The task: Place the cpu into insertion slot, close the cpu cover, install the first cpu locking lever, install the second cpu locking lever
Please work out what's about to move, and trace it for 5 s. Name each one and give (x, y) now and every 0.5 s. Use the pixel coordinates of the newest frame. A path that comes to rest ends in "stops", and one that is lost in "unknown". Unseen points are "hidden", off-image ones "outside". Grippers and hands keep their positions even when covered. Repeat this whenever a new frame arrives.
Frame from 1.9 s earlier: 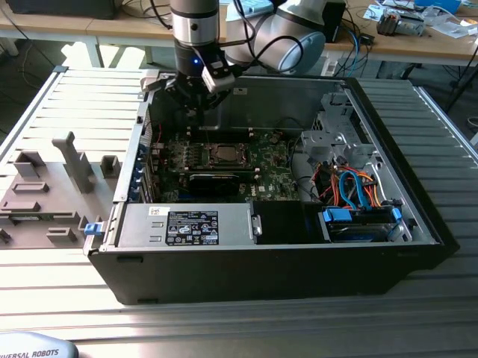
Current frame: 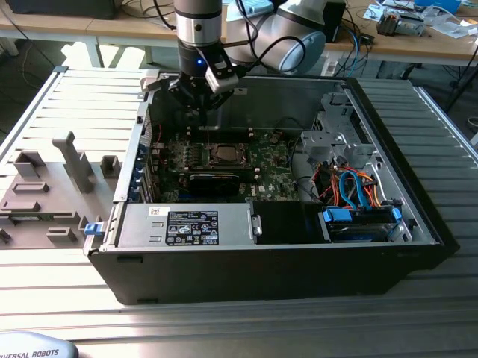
metal CPU locking lever: (208, 133) (208, 133) (208, 133) (208, 133) (209, 133) (210, 133) (211, 133) (217, 136) (222, 137) stops

